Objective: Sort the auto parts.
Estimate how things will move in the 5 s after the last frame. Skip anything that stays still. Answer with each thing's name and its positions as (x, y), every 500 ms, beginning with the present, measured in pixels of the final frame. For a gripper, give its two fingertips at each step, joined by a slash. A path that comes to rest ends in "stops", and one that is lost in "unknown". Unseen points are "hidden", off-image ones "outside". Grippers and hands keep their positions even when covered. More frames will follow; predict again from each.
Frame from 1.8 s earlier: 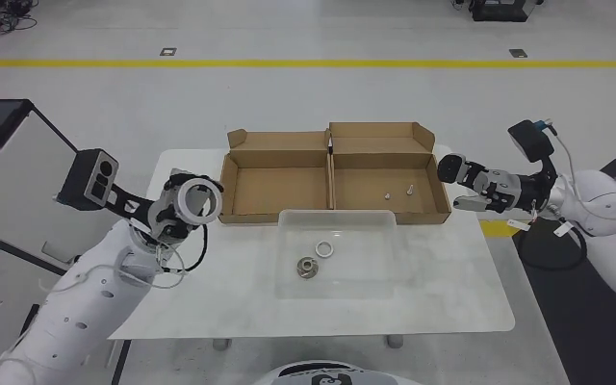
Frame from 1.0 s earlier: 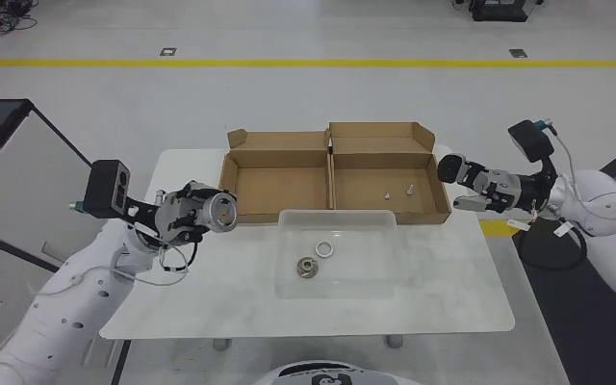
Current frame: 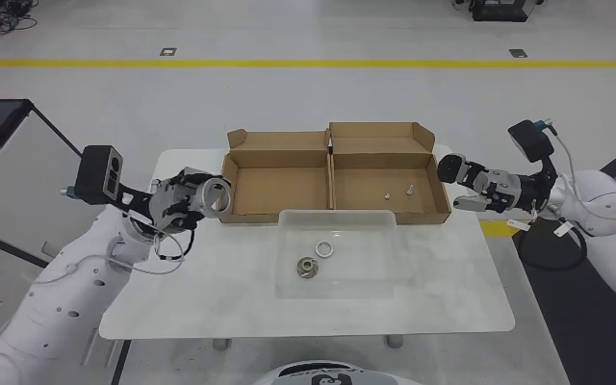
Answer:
silver metal ring: (215, 197) (183, 189) (154, 183) (154, 183) (221, 172) (304, 158) (342, 161) (327, 162) (313, 172) (311, 180) (309, 186)
robot's left gripper: (220, 180)/(220, 181) (189, 166)/(189, 168) (162, 158)/(161, 160) (161, 158)/(161, 160) (246, 152)/(246, 154) (329, 136)/(329, 138) (344, 155)/(344, 156) (326, 154)/(327, 155) (314, 164)/(314, 164) (310, 179)/(310, 179) (308, 180)/(308, 180)

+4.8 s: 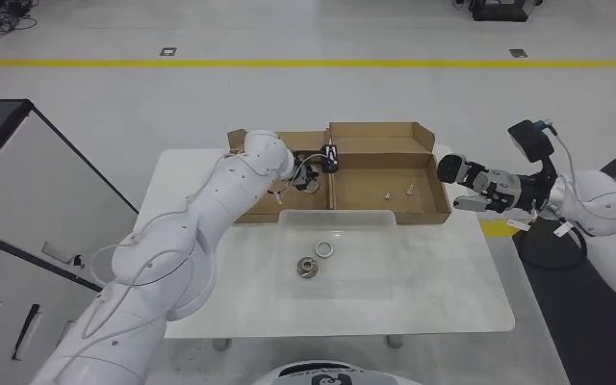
silver metal ring: (311, 185) (307, 189) (303, 193) (300, 195) (300, 195) (300, 195) (300, 195) (300, 195) (300, 195) (300, 195) hidden
robot's left gripper: (311, 179)/(311, 179) (303, 182)/(303, 182) (301, 174)/(302, 192) (307, 144)/(310, 190) (318, 131)/(316, 181) (327, 145)/(320, 195) (332, 143)/(326, 195) (328, 151)/(321, 202) (322, 159)/(310, 213) (320, 177)/(307, 234) (317, 198)/(315, 255)

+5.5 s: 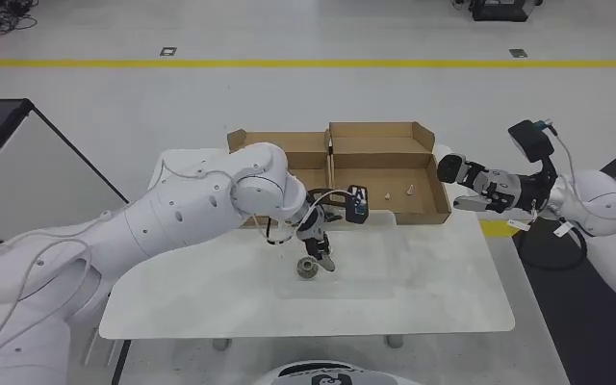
robot's left gripper: (331, 216)/(330, 273) (338, 220)/(349, 271) (332, 226)/(340, 265) (328, 228)/(332, 262) (326, 230)/(327, 254) (325, 233)/(326, 254) (327, 234)/(328, 255) (326, 235)/(327, 253) (325, 235)/(327, 253) (326, 244)/(326, 244) (336, 236)/(336, 237)

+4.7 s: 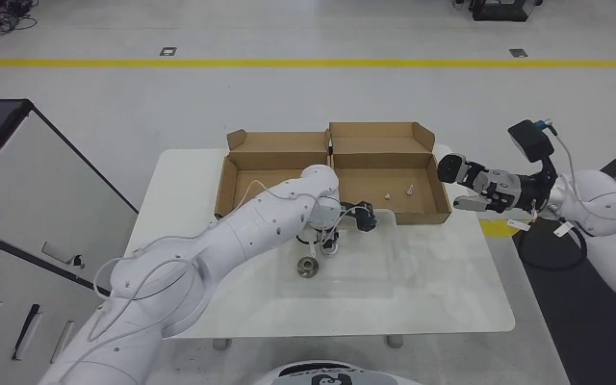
silver metal ring: (329, 247) (329, 241) (329, 234) (330, 234) (315, 222) (253, 191) (192, 191) (180, 201) (169, 211) (165, 205) (164, 195)
robot's left gripper: (327, 241)/(327, 242) (336, 232)/(336, 233) (341, 216)/(341, 217) (340, 227)/(340, 228) (330, 196)/(330, 197) (283, 179)/(282, 181) (198, 162)/(197, 165) (252, 194)/(252, 196) (179, 185)/(178, 188) (236, 183)/(235, 185) (180, 154)/(179, 156)

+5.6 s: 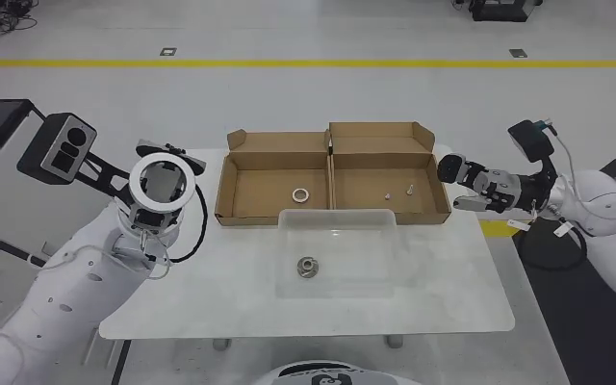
silver metal ring: (162, 183) (233, 167) (295, 149) (316, 151) (309, 161) (293, 170) (284, 182) (279, 192) stops
robot's left gripper: (174, 156)/(173, 158) (241, 152)/(241, 154) (303, 124)/(304, 125) (320, 151)/(320, 152) (311, 152)/(311, 152) (294, 163)/(294, 164) (282, 179)/(282, 179) (279, 187)/(279, 187) (279, 173)/(281, 199) (291, 134)/(297, 181) (291, 134)/(297, 180)

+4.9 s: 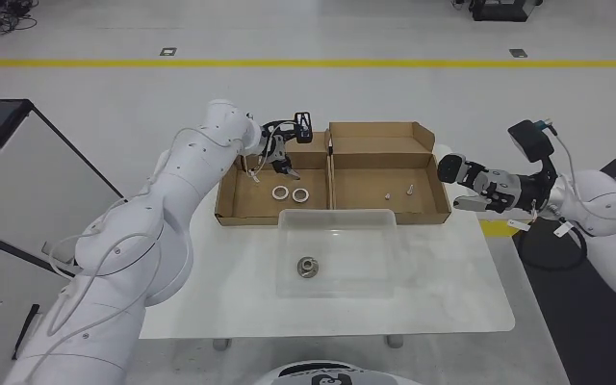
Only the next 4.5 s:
robot's left gripper: (291, 134)/(297, 180) (301, 132)/(301, 181) (317, 145)/(307, 199) (317, 171)/(305, 230) (322, 198)/(312, 259) (331, 212)/(322, 273) (326, 220)/(327, 277) (324, 229)/(325, 284) (316, 232)/(317, 278) (310, 241)/(311, 270)

